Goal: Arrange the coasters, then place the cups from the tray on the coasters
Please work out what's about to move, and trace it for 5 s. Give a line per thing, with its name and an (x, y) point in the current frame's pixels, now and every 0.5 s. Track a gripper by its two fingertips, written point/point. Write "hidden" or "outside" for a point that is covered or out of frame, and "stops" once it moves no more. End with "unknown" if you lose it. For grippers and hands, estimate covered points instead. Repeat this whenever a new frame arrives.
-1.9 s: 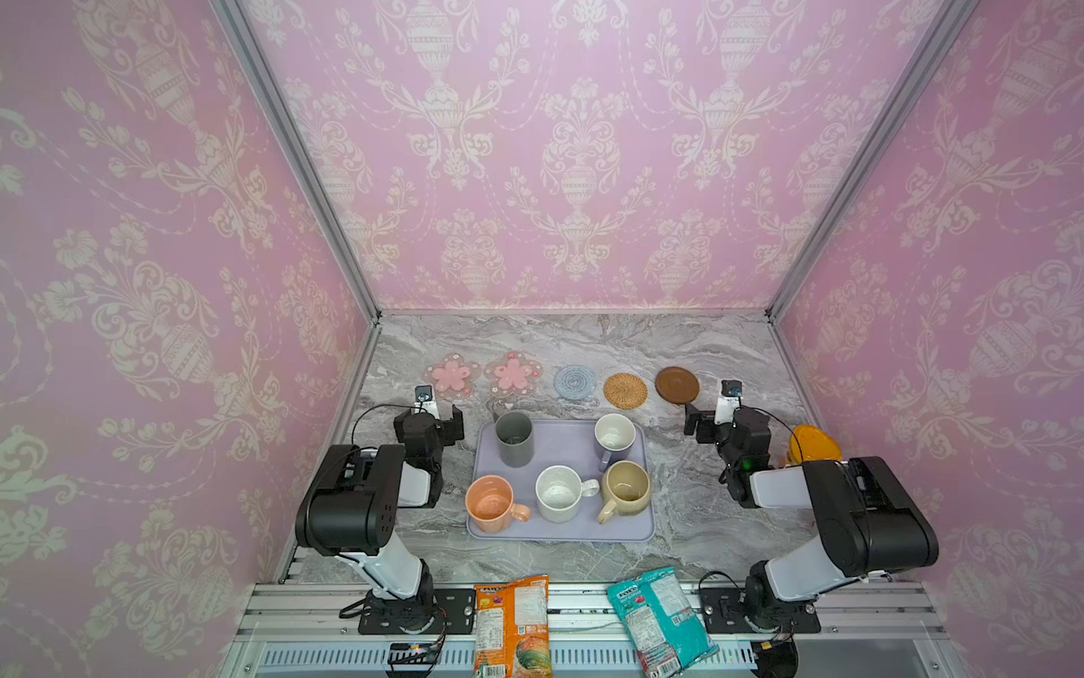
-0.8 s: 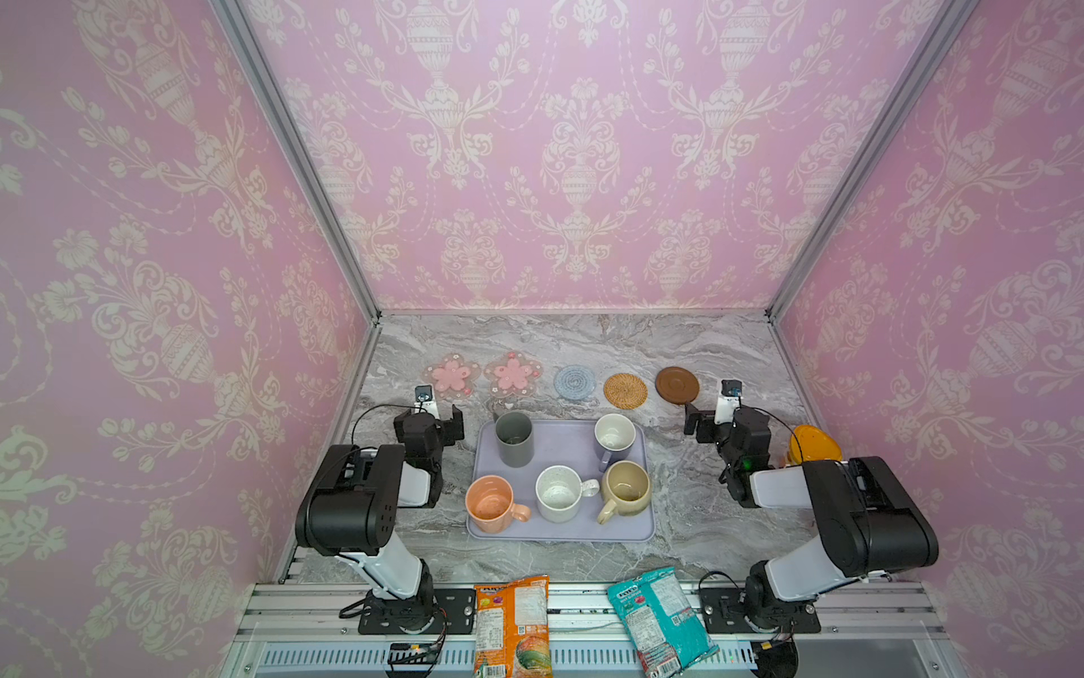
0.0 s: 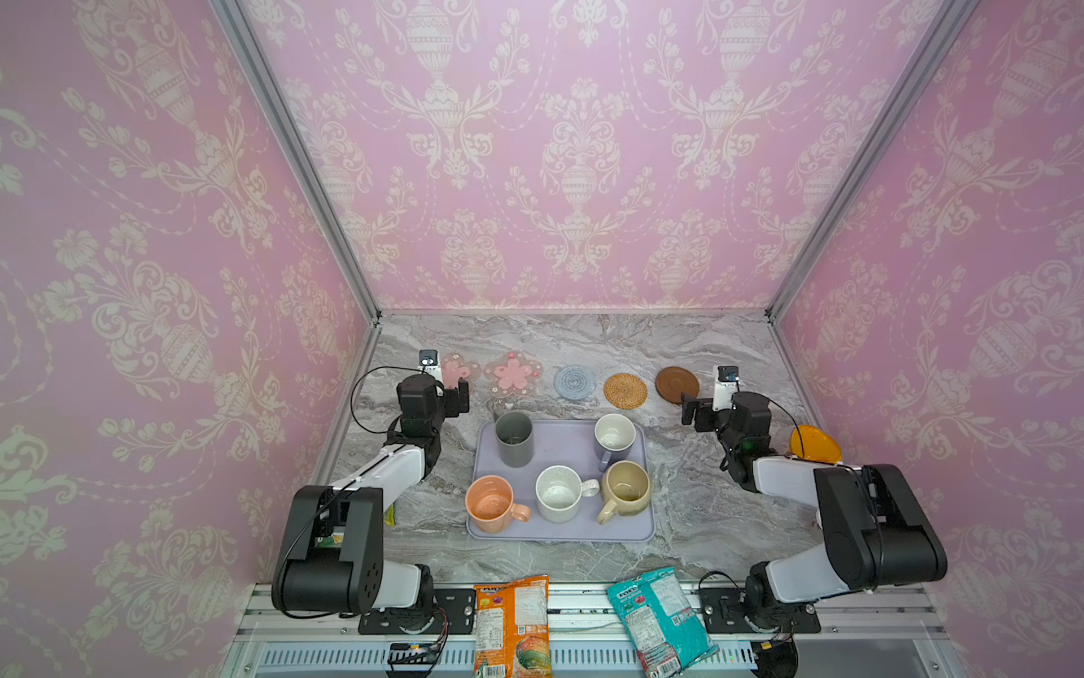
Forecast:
light blue round coaster: (574, 381) (574, 381) (574, 381) (574, 381) (574, 381) (574, 381) (577, 374) (579, 366) (564, 355) (544, 344) (531, 339)
robot's left gripper: (419, 382)/(461, 381) (424, 347)/(462, 348) (480, 345)/(512, 348) (524, 353)/(550, 353) (548, 374)/(567, 374) (560, 387)/(572, 385) (570, 384)/(576, 383) (572, 364)/(579, 363) (551, 352)/(557, 349) (531, 343)/(537, 340) (518, 341)/(525, 337)
robot's right gripper: (683, 394)/(722, 392) (663, 377)/(700, 369) (621, 363)/(644, 358) (588, 372)/(605, 370) (582, 383)/(596, 381) (584, 389)/(594, 388) (586, 387)/(594, 387) (599, 384)/(607, 384) (617, 392)/(625, 392) (622, 402)/(630, 402) (624, 399)/(632, 399)

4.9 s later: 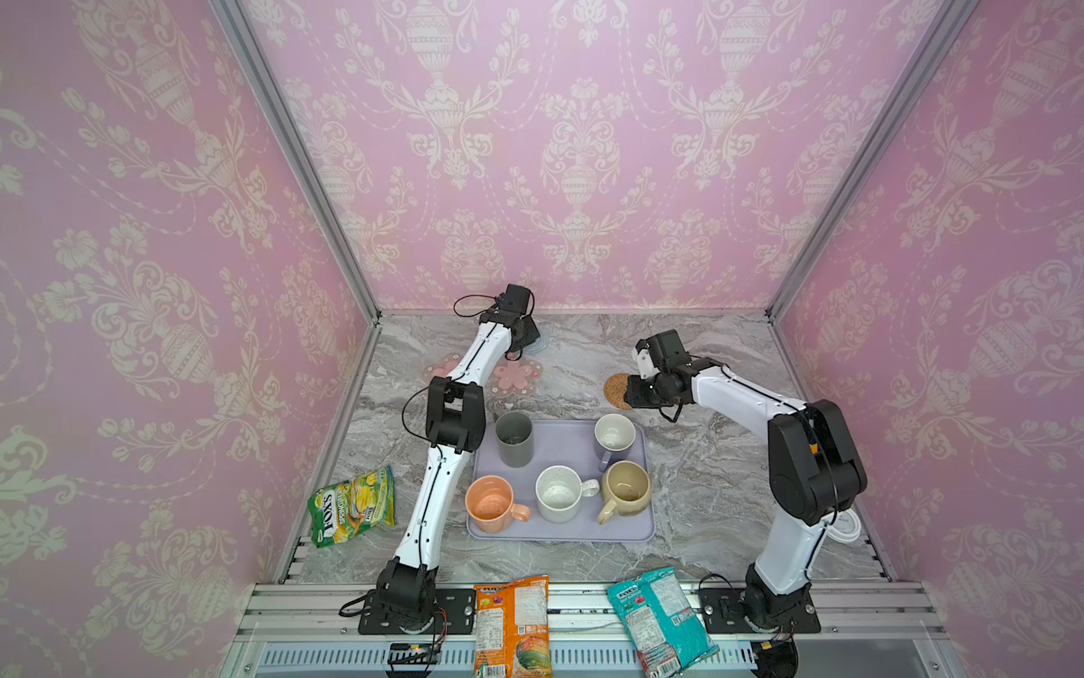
tan woven round coaster: (625, 390) (625, 390) (625, 390) (625, 390) (625, 390) (625, 390) (620, 381) (616, 364) (615, 351) (612, 341) (613, 334)
robot's left gripper: (519, 341)/(526, 337) (517, 340)/(526, 335) (517, 324)/(529, 319) (500, 346)/(515, 343) (491, 350)/(504, 347) (486, 367)/(500, 365) (485, 370)/(499, 367) (489, 378)/(502, 375) (495, 386)/(508, 383) stops
robot's right gripper: (624, 398)/(632, 399) (624, 398)/(632, 399) (627, 397)/(634, 397) (629, 396)/(635, 396) (630, 394)/(634, 394) (621, 388)/(623, 388) (614, 375)/(615, 375) (612, 356)/(613, 356) (611, 343)/(612, 344) (608, 332)/(609, 333) (609, 326)/(609, 326)

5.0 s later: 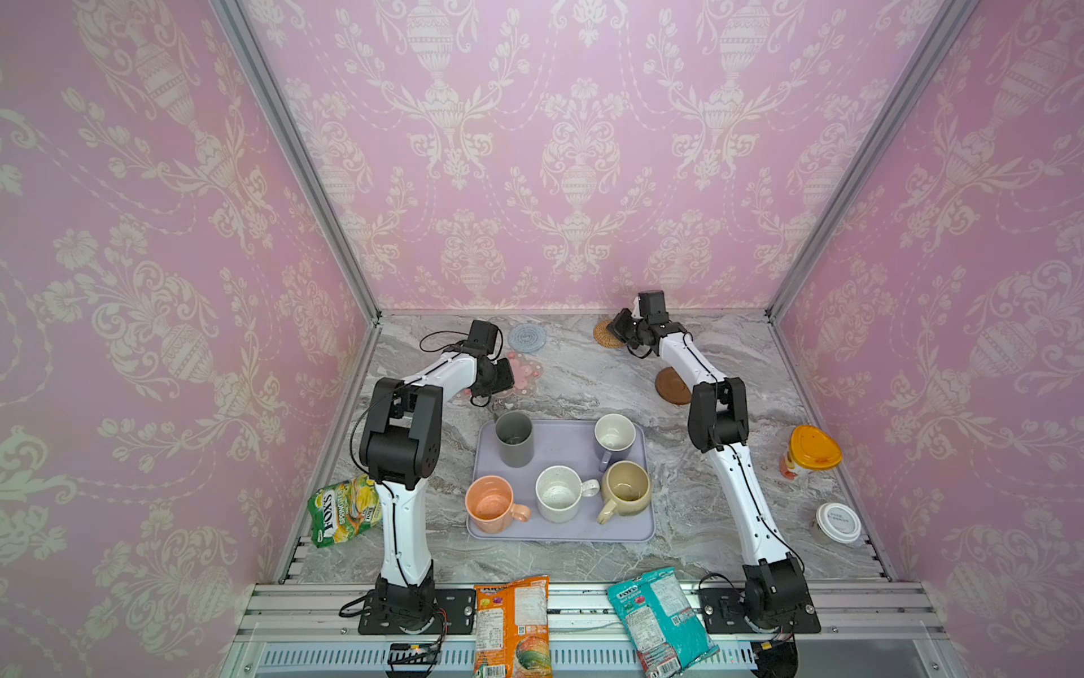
dark brown round coaster: (676, 385) (676, 385) (676, 385) (676, 385) (676, 385) (676, 385) (676, 385) (676, 385) (676, 386) (673, 386) (651, 385)
robot's left gripper: (498, 387)/(509, 383) (498, 386)/(510, 382) (495, 385)/(508, 380) (479, 383)/(494, 377) (482, 373)/(496, 366) (482, 385)/(496, 378) (480, 378)/(494, 371) (476, 366)/(491, 360) (475, 370)/(490, 364) stops
robot's right gripper: (609, 326)/(609, 326) (606, 330)/(608, 332) (600, 324)/(609, 333) (593, 322)/(603, 332) (555, 352)/(566, 359) (624, 365)/(628, 368) (662, 371)/(664, 372) (680, 382)/(682, 382) (679, 385)/(680, 385) (672, 384)/(673, 384) (647, 381)/(649, 382)

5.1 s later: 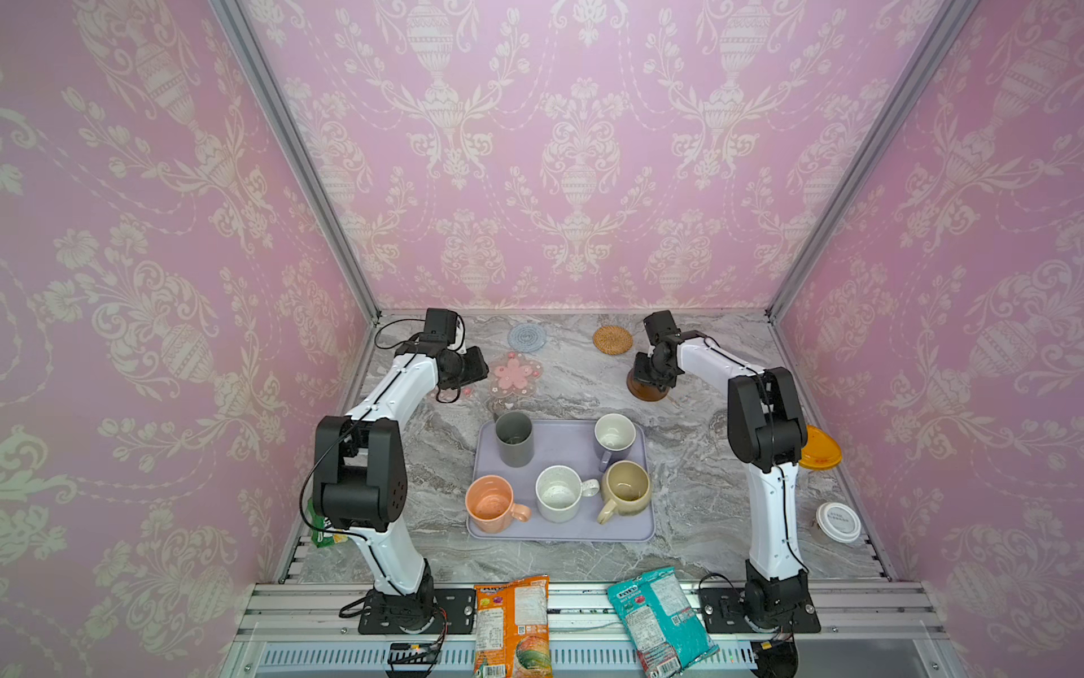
dark brown round coaster: (647, 385) (617, 379) (596, 373) (577, 366) (574, 357) stops
pink flower-shaped coaster: (513, 373) (513, 373) (513, 373) (513, 373) (513, 373) (513, 373) (513, 373) (515, 373) (520, 377) (526, 383) (534, 388)
robot's left gripper: (472, 376)/(488, 370) (466, 379)/(482, 374) (465, 382)/(481, 377) (467, 385)/(482, 380) (477, 388)/(491, 382) (481, 388)/(494, 381) (486, 387)/(498, 380) (489, 386)/(500, 379) (492, 387)/(504, 380) (501, 391)/(512, 385) (508, 401)/(519, 395)
robot's right gripper: (641, 380)/(644, 381) (609, 374)/(611, 375) (582, 371)/(584, 371) (572, 361)/(574, 361) (571, 350)/(573, 351) (564, 346)/(572, 352) (550, 350)/(560, 354) (534, 376)/(544, 381) (529, 379)/(539, 383) (534, 388)/(544, 392) (547, 401)/(558, 406)

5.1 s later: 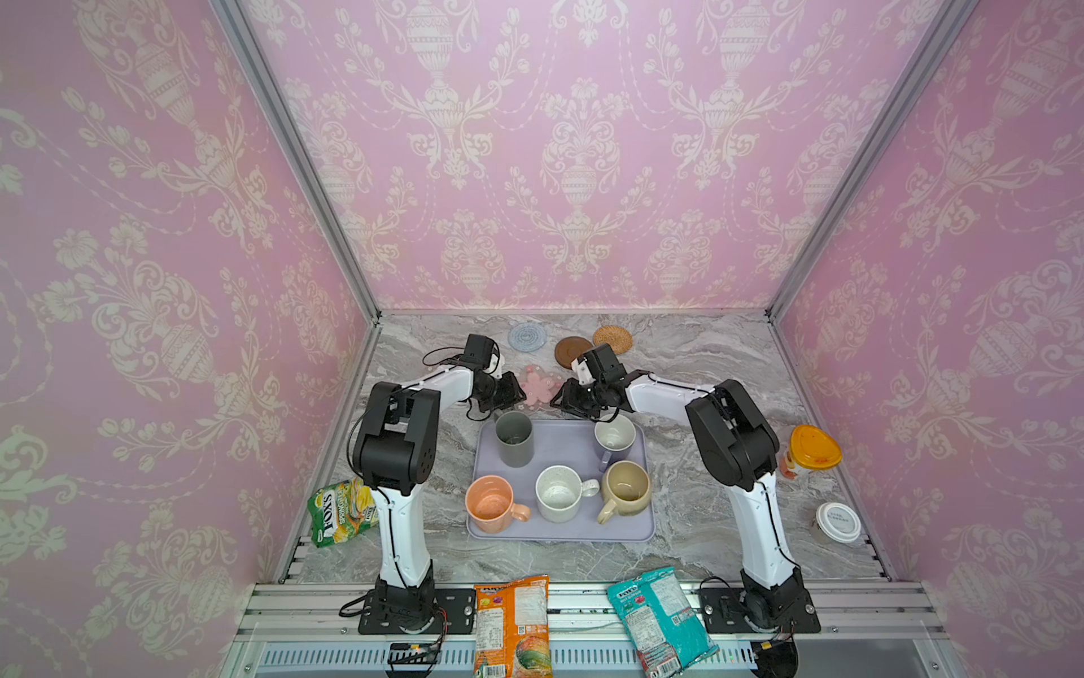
pink flower-shaped coaster: (539, 388) (542, 385) (542, 385) (547, 388) (553, 392) (558, 395) (559, 394) (561, 394) (562, 393) (572, 392) (591, 393)
robot's left gripper: (514, 404)/(526, 398) (524, 405)/(536, 401) (509, 375)/(522, 371) (513, 376)/(526, 373) (525, 385)/(537, 382) (537, 393)/(548, 391) (540, 392)/(551, 390) (540, 392)/(551, 389) (540, 392)/(551, 390) (551, 389)/(563, 387) (575, 403)/(587, 402)
robot's right gripper: (551, 403)/(562, 408) (567, 398)/(578, 403) (570, 370)/(582, 374) (567, 378)/(579, 382) (559, 384)/(572, 387) (569, 398)/(582, 401) (587, 398)/(601, 401) (573, 412)/(587, 416) (569, 408)/(582, 414) (579, 399)/(592, 405) (605, 389)/(618, 397)

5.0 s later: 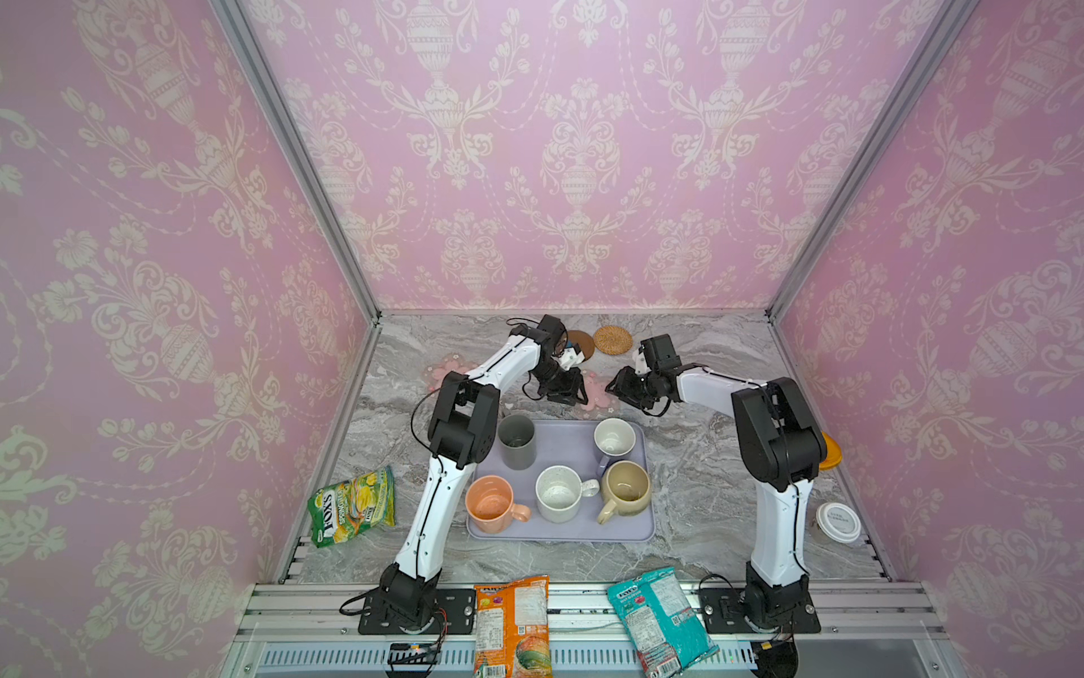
pink flower-shaped coaster: (591, 393) (592, 393) (592, 393) (594, 393) (597, 391) (601, 389) (610, 389) (621, 390) (632, 392) stops
robot's left gripper: (575, 403)/(586, 402) (589, 404)/(602, 402) (562, 394)/(576, 390) (558, 395)/(573, 391) (561, 399)/(576, 394) (578, 401)/(592, 395) (593, 394)/(607, 388) (610, 401)/(625, 396) (610, 401)/(624, 396) (609, 401)/(624, 396) (602, 396)/(617, 391)
robot's right gripper: (605, 389)/(618, 397) (617, 391)/(629, 399) (618, 390)/(631, 398) (608, 391)/(622, 399) (604, 391)/(618, 399) (609, 388)/(624, 396) (624, 386)/(638, 394) (636, 389)/(651, 397) stops

